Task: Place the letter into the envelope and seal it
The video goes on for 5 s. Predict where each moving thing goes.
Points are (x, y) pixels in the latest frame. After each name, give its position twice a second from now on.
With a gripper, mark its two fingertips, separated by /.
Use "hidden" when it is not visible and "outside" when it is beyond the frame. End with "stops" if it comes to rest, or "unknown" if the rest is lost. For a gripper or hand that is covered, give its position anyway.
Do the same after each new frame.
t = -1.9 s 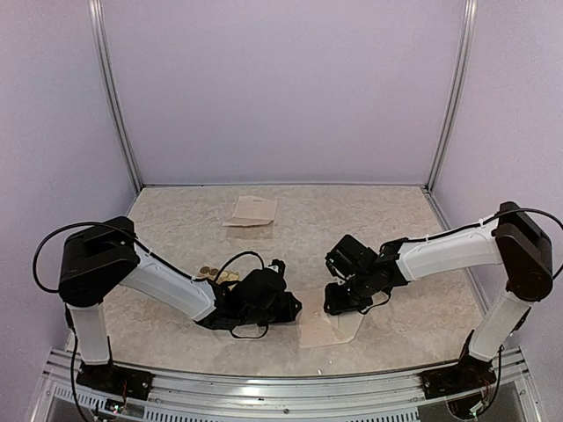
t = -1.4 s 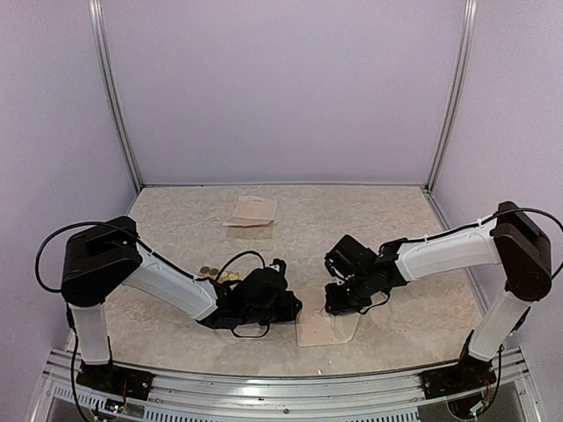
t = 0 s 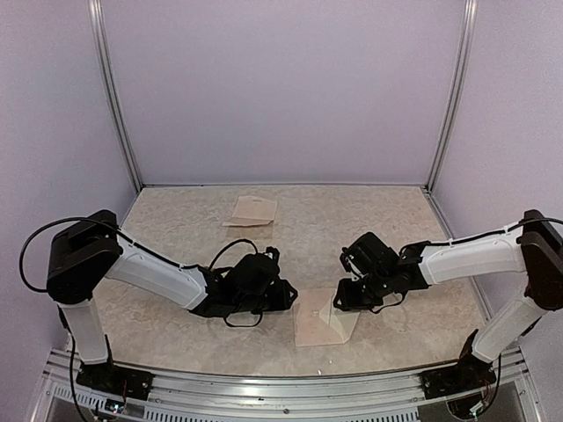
robot's left gripper: (286, 295)/(296, 294) (290, 298)/(299, 297) (293, 298)/(299, 297) (293, 298)/(298, 297) (293, 298)/(298, 297) (293, 299)/(302, 298) (291, 308)/(300, 307) (292, 310)/(299, 309) (293, 310)/(300, 309) (292, 309)/(300, 308) (255, 251)/(275, 246)
robot's right gripper: (335, 303)/(345, 303) (331, 303)/(339, 303) (328, 306)/(332, 306) (326, 306)/(328, 306) (322, 305)/(325, 305) (324, 308)/(332, 309) (324, 315)/(332, 316) (320, 314)/(327, 314) (316, 313)/(322, 313) (315, 313)/(321, 313) (322, 283)/(339, 284)

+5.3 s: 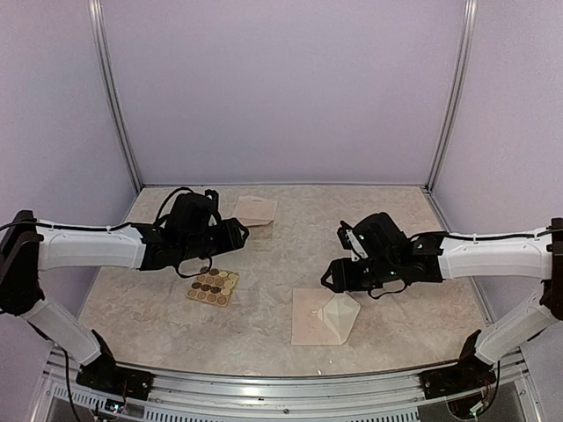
creased letter sheet: (252, 214) (252, 214) (253, 214) (254, 215) (263, 217) (291, 231) (307, 258) (315, 250) (322, 245) (313, 253) (298, 263)
robot's left gripper: (227, 238)/(247, 232) (221, 237)/(238, 224) (231, 226)/(244, 212) (235, 222)/(237, 220) (242, 190)/(242, 190) (276, 229)/(277, 229) (275, 249)/(276, 250) (279, 252)/(279, 252) (231, 228)/(243, 230) (200, 230)/(214, 222) (237, 241)/(249, 239)
robot's right gripper: (323, 280)/(341, 280) (320, 274)/(339, 273) (326, 270)/(344, 270) (330, 269)/(348, 269) (343, 250)/(362, 251) (359, 233)/(375, 227) (356, 256)/(358, 247) (345, 262)/(345, 261) (353, 251)/(353, 250) (341, 261)/(341, 261) (340, 263)/(340, 262)

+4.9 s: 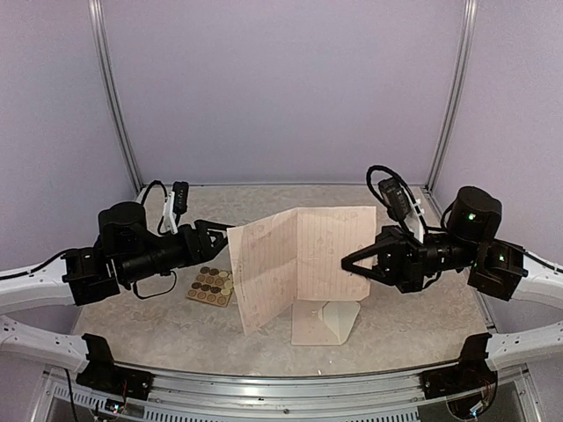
creased letter sheet: (300, 261) (294, 267) (321, 266) (321, 264) (318, 251) (312, 237) (310, 238) (301, 260) (299, 286) (293, 292) (287, 271)
robot's left gripper: (222, 236)/(235, 230) (277, 250)/(283, 259) (291, 257)/(295, 268) (301, 263)/(301, 265) (292, 254)/(292, 254) (288, 245)/(288, 245) (249, 227)/(257, 231) (277, 246)/(289, 257) (286, 269)/(298, 284) (296, 288)/(296, 289) (284, 264)/(284, 264)
robot's right gripper: (343, 263)/(343, 263) (331, 266)/(331, 265) (331, 265)/(330, 265) (330, 267)/(330, 267) (370, 251)/(359, 232) (334, 272)/(331, 267) (336, 266)/(336, 266) (322, 286)/(322, 286) (316, 300)/(316, 299) (316, 296)/(316, 296) (329, 256)/(340, 242)

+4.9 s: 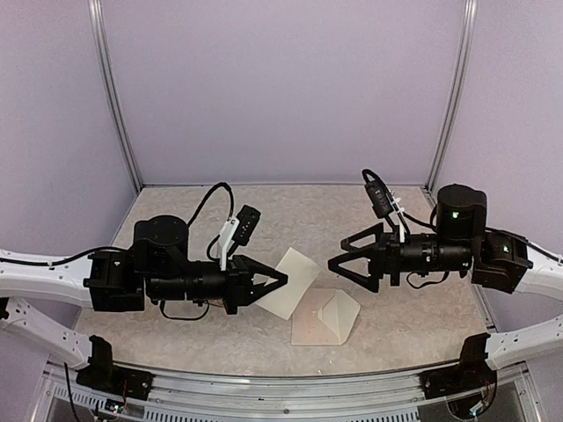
creased letter sheet: (288, 283) (287, 239) (288, 237) (299, 242) (331, 267) (351, 305) (350, 312) (346, 318) (341, 319) (337, 317) (334, 315)
robot's left gripper: (286, 278)/(287, 279) (280, 234)/(280, 234) (280, 231)/(281, 231) (283, 236)/(285, 238) (278, 271)/(291, 268) (280, 310)/(295, 308) (288, 316)/(302, 313) (292, 317)/(303, 314) (296, 318)/(306, 315) stops
robot's right gripper: (329, 264)/(341, 245) (304, 256)/(308, 246) (300, 246)/(297, 241) (299, 235)/(299, 235) (340, 271)/(340, 271) (355, 300)/(355, 300) (358, 307)/(358, 307) (353, 317)/(353, 317) (348, 318)/(348, 318) (343, 318)/(343, 318) (336, 317)/(336, 317)

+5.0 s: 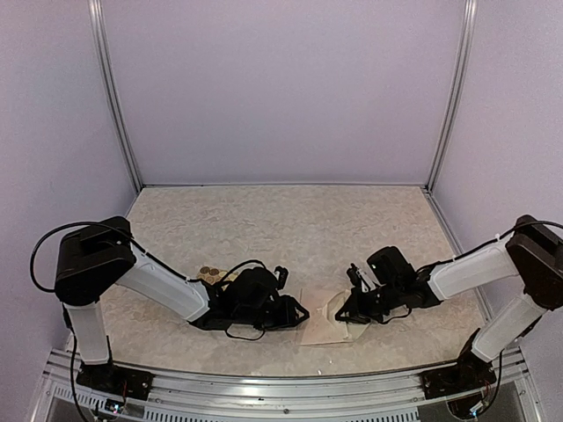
creased letter sheet: (334, 315) (336, 312) (336, 310) (334, 311) (334, 309) (333, 309) (331, 311) (327, 312) (324, 306) (335, 302) (342, 308)
robot's left gripper: (298, 318)/(308, 315) (293, 317)/(301, 316) (300, 313)/(307, 312) (299, 316)/(305, 315) (296, 314)/(304, 314) (281, 307)/(294, 305) (290, 314)/(298, 312) (291, 314)/(299, 312) (292, 314)/(298, 312) (284, 311)/(291, 309) (298, 309)/(306, 307)
robot's right gripper: (336, 317)/(336, 317) (343, 310)/(343, 310) (343, 310)/(344, 310) (339, 312)/(339, 312) (336, 311)/(336, 311) (342, 309)/(342, 309) (339, 312)/(339, 312) (333, 312)/(333, 312) (327, 311)/(327, 311) (342, 299)/(342, 299) (351, 306)/(351, 306)

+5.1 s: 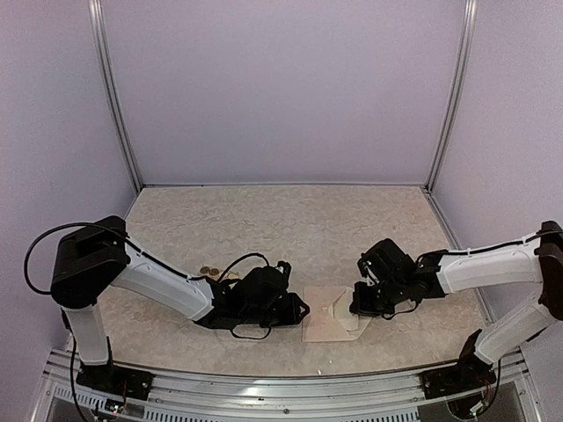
pink envelope: (333, 314) (332, 316) (331, 311) (321, 308) (308, 319) (308, 319) (307, 320) (306, 321) (308, 320) stops
creased letter sheet: (343, 310) (338, 313) (330, 307) (331, 297) (339, 291) (342, 309) (338, 320) (333, 322) (324, 319) (320, 319) (314, 318)
robot's left gripper: (300, 311)/(308, 309) (301, 314)/(309, 313) (301, 314)/(309, 313) (290, 313)/(300, 311) (270, 299)/(290, 294) (266, 305)/(286, 301) (270, 310)/(288, 307) (274, 312)/(289, 309) (276, 315)/(290, 312) (278, 317)/(291, 314) (280, 319)/(294, 316)
robot's right gripper: (351, 309)/(351, 309) (345, 313)/(345, 313) (334, 310)/(334, 310) (333, 301)/(333, 301) (344, 284)/(345, 284) (344, 306)/(344, 306) (341, 317)/(342, 317) (337, 321)/(338, 321) (330, 317)/(330, 317) (324, 318)/(325, 318) (317, 318)/(317, 318)

